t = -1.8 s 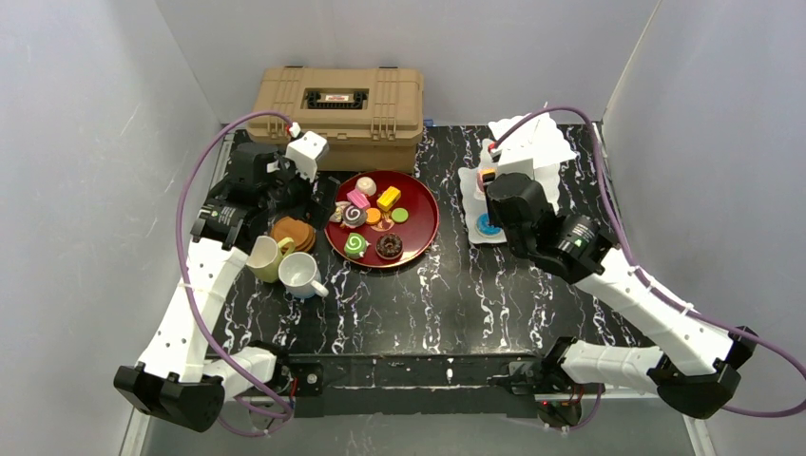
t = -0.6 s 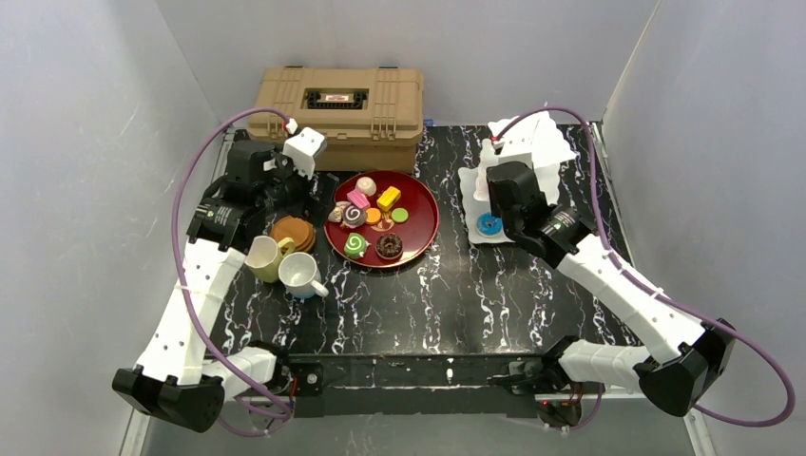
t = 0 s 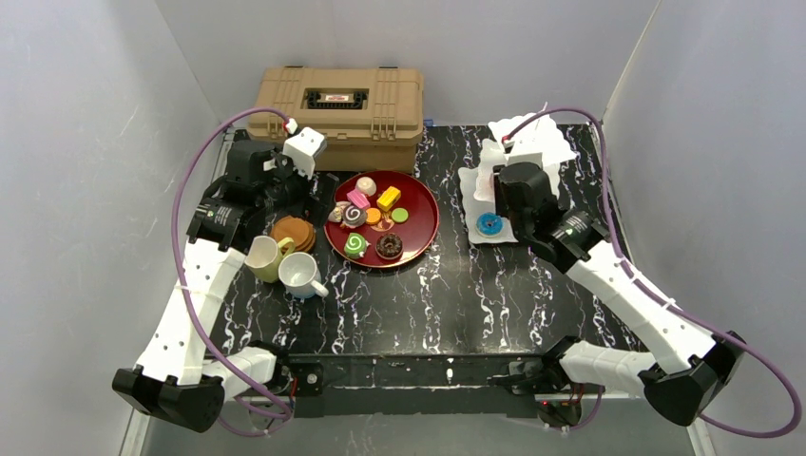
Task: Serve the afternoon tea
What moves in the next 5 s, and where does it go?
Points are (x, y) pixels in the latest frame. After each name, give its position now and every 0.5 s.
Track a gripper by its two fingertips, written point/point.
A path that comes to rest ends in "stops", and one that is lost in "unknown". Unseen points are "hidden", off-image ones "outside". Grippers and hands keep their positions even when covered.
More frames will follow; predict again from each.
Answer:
pink-tipped tongs: (496, 188) (469, 185) (405, 209) (382, 193) (394, 191) (401, 199) (404, 206) (406, 217) stops
robot's right gripper: (504, 190)/(521, 188) (473, 188)/(487, 184) (404, 206)/(416, 201) (380, 190)/(391, 185) (397, 183)/(410, 179) (405, 198)/(417, 193) (407, 201)/(421, 196) (409, 205)/(424, 199) (409, 205)/(425, 199) (407, 213)/(423, 207) (410, 212)/(423, 207)

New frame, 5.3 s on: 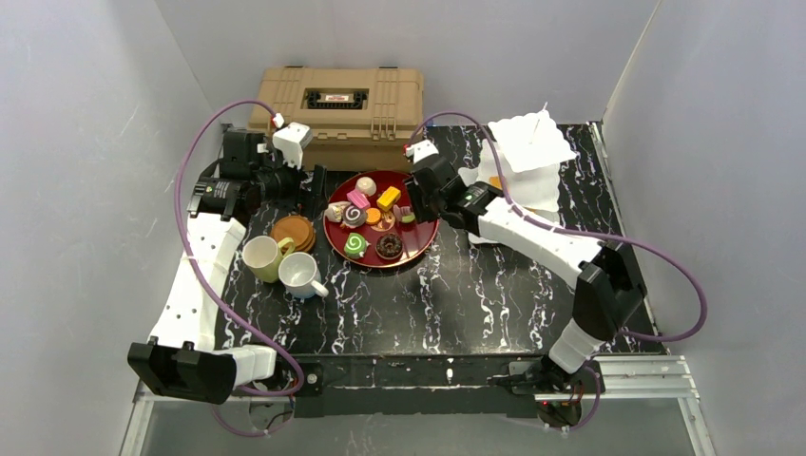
pink-tipped tongs: (411, 219) (461, 178) (484, 184) (502, 189) hidden hidden (496, 180) (467, 186) (420, 196) (403, 200) (390, 210)
green macaron: (407, 217) (444, 182) hidden hidden hidden hidden hidden hidden (525, 196) stops
robot's right gripper: (417, 209)/(429, 204) (460, 184)/(476, 180) (493, 187)/(510, 183) (514, 201)/(531, 199) (522, 198)/(539, 196) (519, 196)/(543, 195) (516, 182)/(532, 180) (459, 188)/(472, 183) (416, 192)/(427, 189) (398, 184)/(413, 181) (388, 189)/(401, 186)

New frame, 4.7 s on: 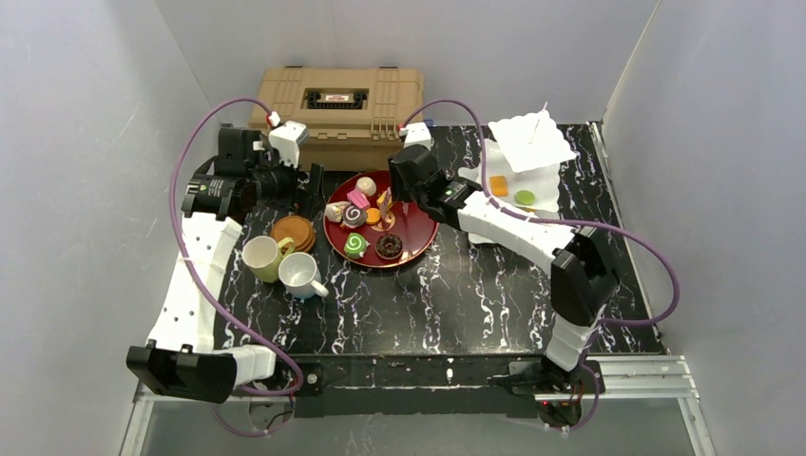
pink-tipped tongs: (395, 202) (387, 212) (382, 214) (377, 214) (370, 214) (358, 210) (351, 207) (347, 202) (340, 196) (331, 207) (330, 208)
robot's left gripper: (288, 192)/(325, 204) (284, 191)/(322, 204) (284, 193)/(322, 206) (284, 193)/(321, 206) (284, 193)/(321, 206) (285, 199)/(321, 209) (291, 201)/(326, 211) (290, 201)/(325, 211) (288, 201)/(324, 211) (287, 190)/(319, 193) (268, 187)/(299, 185)
robot's right gripper: (394, 184)/(411, 181) (386, 187)/(398, 184) (377, 196)/(394, 191) (381, 198)/(392, 196) (371, 199)/(382, 195) (348, 185)/(364, 179) (346, 193)/(365, 185) (349, 191)/(362, 186) (362, 189)/(367, 187) (360, 195)/(387, 185) (329, 179)/(344, 169)

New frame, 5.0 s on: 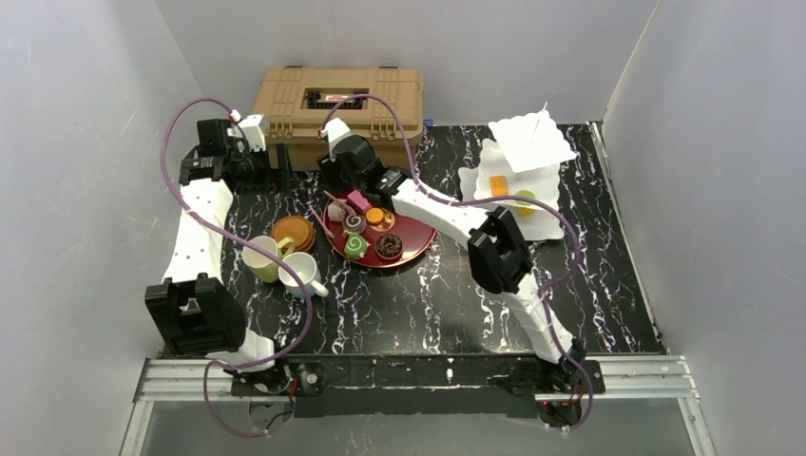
pink-tipped tongs: (330, 208) (330, 207) (329, 202) (328, 185) (318, 158) (302, 153) (307, 154) (314, 154) stops
robot's left gripper: (267, 187)/(297, 185) (259, 193)/(288, 189) (259, 194)/(288, 190) (260, 194)/(291, 188) (271, 199)/(301, 193) (290, 189)/(313, 183) (305, 182)/(308, 182) (293, 181)/(300, 187) (287, 167)/(295, 176) stops
robot's right gripper: (328, 180)/(343, 171) (339, 206)/(347, 200) (346, 201)/(346, 201) (352, 192)/(352, 192) (345, 176)/(345, 176) (340, 180)/(340, 180) (340, 183)/(340, 183) (323, 193)/(363, 171) (303, 175)/(339, 154) (284, 180)/(319, 161) (283, 178)/(321, 160)

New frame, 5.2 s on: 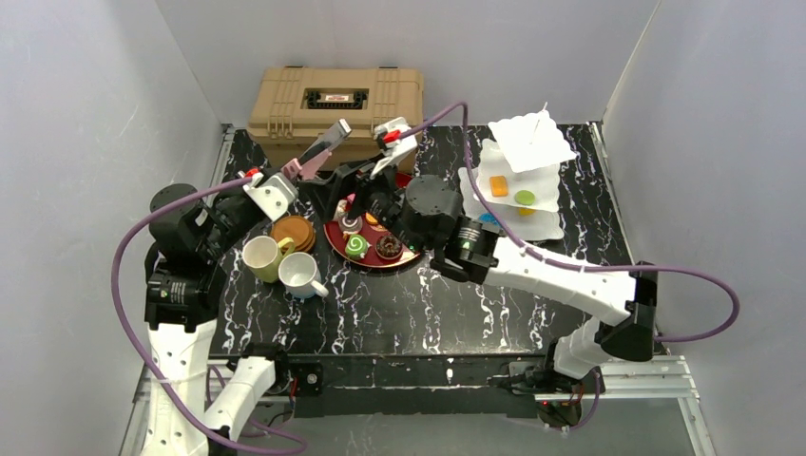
pink-tipped tongs: (317, 151) (318, 152) (319, 153) (327, 158) (366, 183) (384, 207) (371, 220) (357, 227) stops
robot's left gripper: (285, 167)/(293, 176) (286, 168)/(293, 176) (284, 168)/(292, 177) (274, 159)/(307, 197) (286, 176)/(317, 214) (284, 182)/(317, 217) (280, 185)/(314, 217) stops
robot's right gripper: (302, 180)/(339, 163) (282, 175)/(320, 155) (282, 166)/(307, 154) (305, 163)/(323, 156) (354, 174)/(382, 163) (375, 204)/(400, 193) (359, 217)/(381, 205) (349, 226)/(371, 213) (345, 231)/(368, 217) stops

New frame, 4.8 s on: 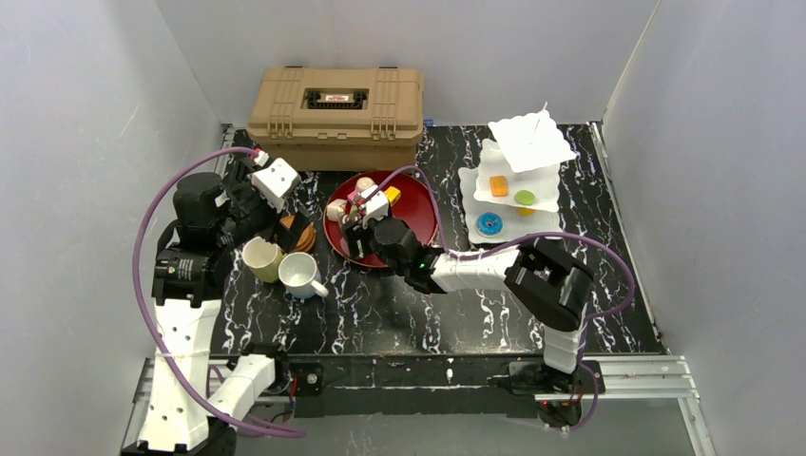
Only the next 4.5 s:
pink-tipped tongs: (354, 227) (354, 227) (357, 233) (358, 232) (359, 231) (378, 207) (437, 155) hidden hidden hidden
green swirl roll cake: (356, 246) (356, 246) hidden hidden hidden hidden (445, 151) hidden hidden hidden
robot's right gripper: (343, 231)/(366, 216) (341, 231)/(365, 217) (347, 230)/(371, 217) (348, 229)/(371, 217) (352, 227)/(368, 218) (354, 202)/(371, 192) (423, 136)/(445, 129) (483, 120)/(509, 116) (501, 110)/(526, 107) (510, 100)/(534, 99)

